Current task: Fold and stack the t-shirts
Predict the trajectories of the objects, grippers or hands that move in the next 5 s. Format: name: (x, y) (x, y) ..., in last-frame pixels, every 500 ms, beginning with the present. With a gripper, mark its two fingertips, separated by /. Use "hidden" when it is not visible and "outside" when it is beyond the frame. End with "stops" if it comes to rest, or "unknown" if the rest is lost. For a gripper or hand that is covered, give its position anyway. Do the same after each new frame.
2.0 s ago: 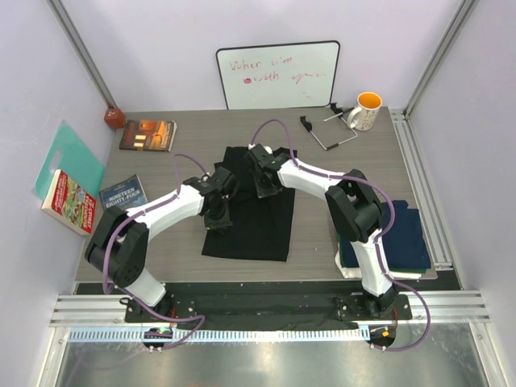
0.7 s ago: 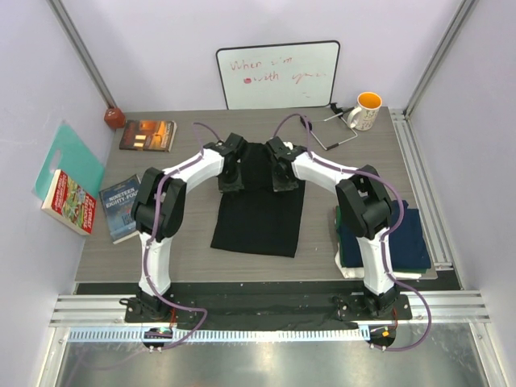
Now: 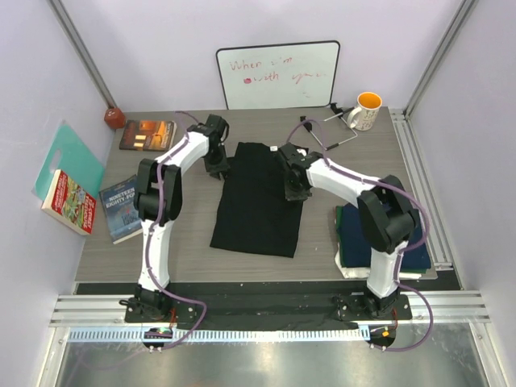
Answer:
robot's left gripper: (221, 179)/(224, 178) (218, 211)/(225, 207) (221, 218)/(229, 213) (216, 223)/(224, 218) (225, 229)/(229, 226) (228, 231)/(228, 231) (221, 227)/(222, 227) (218, 234)/(223, 231) (218, 236)/(223, 234) stops
robot's right gripper: (293, 202)/(296, 201) (294, 230)/(301, 230) (292, 241)/(301, 242) (286, 242)/(295, 243) (279, 244)/(285, 245) (281, 245)/(281, 245) (297, 231)/(305, 231) (300, 242)/(312, 243) (292, 242)/(303, 243) (282, 241)/(291, 243) (286, 244)/(286, 244)

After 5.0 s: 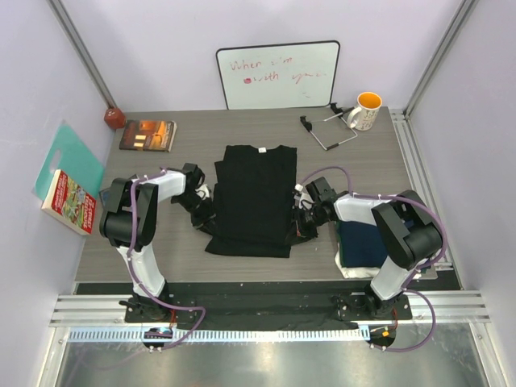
black t-shirt: (254, 202) (255, 191) (258, 167) (261, 148) (262, 142) (263, 138) stops
robot's left gripper: (220, 236)/(220, 236) (220, 216)/(220, 216) (224, 178)/(224, 177) (230, 147)/(231, 146) (239, 135)/(239, 134) (243, 123)/(243, 122) (243, 125)/(245, 120) (233, 125)/(236, 119) (210, 113)/(213, 107) (260, 131)/(264, 128) (252, 145)/(255, 142)
robot's right gripper: (286, 244)/(286, 244) (283, 227)/(283, 227) (287, 191)/(287, 191) (285, 166)/(285, 166) (286, 156)/(286, 156) (288, 146)/(288, 146) (291, 141)/(293, 144) (295, 124)/(298, 129) (299, 124)/(302, 128) (274, 117)/(277, 119) (278, 141)/(280, 142)

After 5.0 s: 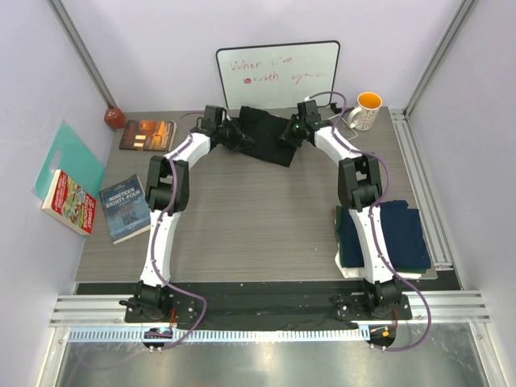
black t-shirt: (264, 135) (262, 136) (257, 136) (256, 136) (256, 136) (256, 139) (257, 157) (258, 186) (259, 196) stops
robot's left gripper: (252, 145)/(255, 142) (245, 145)/(248, 143) (225, 142)/(227, 140) (223, 144)/(228, 139) (226, 131)/(229, 126) (237, 135)/(240, 132) (234, 154)/(234, 154) (228, 198)/(228, 198) (227, 156)/(230, 154) (246, 179)/(249, 179) (247, 186)/(247, 186)
robot's right gripper: (278, 141)/(280, 142) (282, 136)/(284, 137) (283, 142)/(284, 143) (278, 133)/(281, 134) (260, 137)/(262, 138) (260, 152)/(261, 152) (268, 166)/(268, 166) (281, 208)/(281, 208) (282, 191)/(282, 191) (286, 192)/(286, 192) (287, 192)/(287, 192)

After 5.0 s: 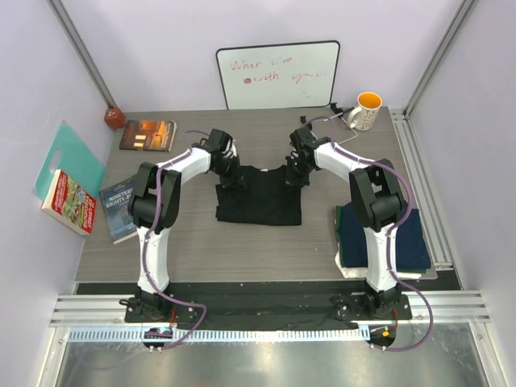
black t-shirt: (260, 197) (260, 191) (260, 192) (260, 193) (260, 193) (260, 193) (260, 195) (264, 196) (271, 197) stops
robot's left gripper: (246, 189)/(246, 189) (238, 172)/(238, 172) (225, 174)/(225, 174) (205, 171)/(209, 169) (222, 184)/(224, 182) (230, 204)/(231, 203) (225, 209)/(226, 209) (206, 212)/(209, 210) (204, 200)/(209, 194) (221, 200)/(224, 193) (231, 195)/(233, 189)
robot's right gripper: (287, 192)/(287, 192) (287, 193)/(287, 193) (286, 193)/(287, 193) (292, 193)/(296, 194) (296, 200)/(299, 200) (300, 203)/(303, 203) (300, 203)/(302, 203) (300, 203)/(305, 204) (312, 196)/(316, 197) (295, 185)/(299, 186) (292, 188)/(295, 189)

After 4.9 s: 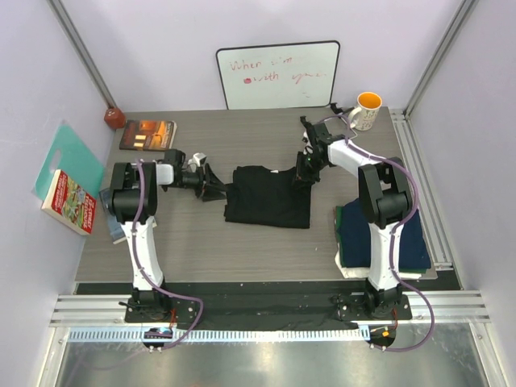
black t-shirt: (269, 198) (269, 198) (270, 198) (272, 198) (274, 196) (284, 189) (295, 183) (304, 176) (309, 160) (316, 145) (362, 158)
robot's left gripper: (226, 197)/(229, 190) (238, 197)/(241, 192) (250, 202)/(253, 196) (259, 201)/(260, 200) (261, 199)/(261, 198) (269, 185)/(269, 183) (289, 182)/(288, 180) (295, 166)/(295, 164) (297, 146)/(298, 144) (325, 136)/(325, 134) (373, 162)/(374, 160)
robot's right gripper: (292, 188)/(295, 189) (292, 188)/(295, 189) (292, 188)/(295, 189) (292, 189)/(295, 189) (292, 183)/(295, 184) (314, 147)/(318, 149) (323, 170)/(327, 171) (339, 185)/(343, 187) (359, 190)/(363, 192) (365, 195)/(369, 197) (399, 178)/(402, 180)

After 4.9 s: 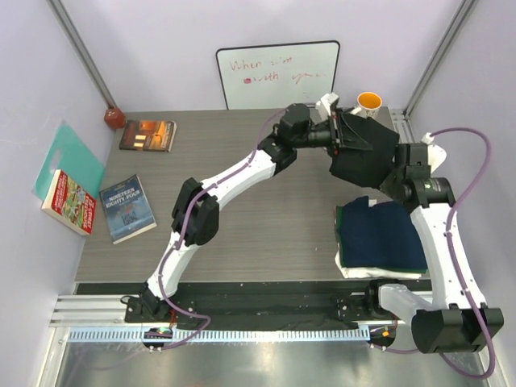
black t-shirt: (364, 150) (355, 199) (368, 212) (371, 223) (366, 225) (384, 214) (394, 230) (365, 243) stops
robot's left gripper: (372, 149)/(372, 148) (358, 196)/(360, 195) (389, 166)/(390, 165) (365, 236)/(367, 234) (347, 226)/(349, 224) (393, 199)/(394, 198) (401, 211)/(402, 209) (343, 246)/(345, 244) (317, 232)/(326, 226) (300, 228)/(310, 223) (323, 242)/(333, 238)
robot's right gripper: (388, 188)/(391, 190) (416, 152)/(419, 155) (421, 148)/(424, 150) (411, 162)/(414, 165) (402, 164)/(405, 166) (412, 165)/(414, 167) (411, 168)/(414, 171) (408, 170)/(411, 172) (405, 170)/(408, 172) (402, 170)/(405, 172) (389, 166)/(392, 168)

